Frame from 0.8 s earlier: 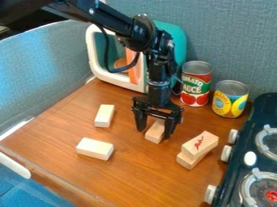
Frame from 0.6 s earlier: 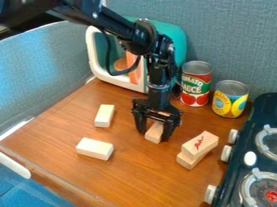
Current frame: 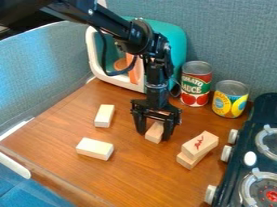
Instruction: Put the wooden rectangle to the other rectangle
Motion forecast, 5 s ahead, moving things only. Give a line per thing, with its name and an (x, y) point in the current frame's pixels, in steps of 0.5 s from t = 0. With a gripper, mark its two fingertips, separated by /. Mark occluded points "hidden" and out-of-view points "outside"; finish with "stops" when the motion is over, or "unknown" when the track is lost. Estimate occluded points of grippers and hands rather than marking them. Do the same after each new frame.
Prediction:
tan wooden block: (158, 129) (158, 129) (156, 122) (154, 113) (148, 126) (139, 123) (135, 106) (112, 107) (107, 106) stops
black robot gripper: (141, 134)/(166, 140) (146, 137)/(165, 142) (145, 132)/(163, 135) (143, 123)/(161, 126) (138, 136)/(156, 138) (128, 132)/(147, 134) (125, 116)/(143, 118) (102, 118)/(121, 116) (97, 117)/(116, 115) (95, 117)/(119, 115) (94, 115)/(121, 112)

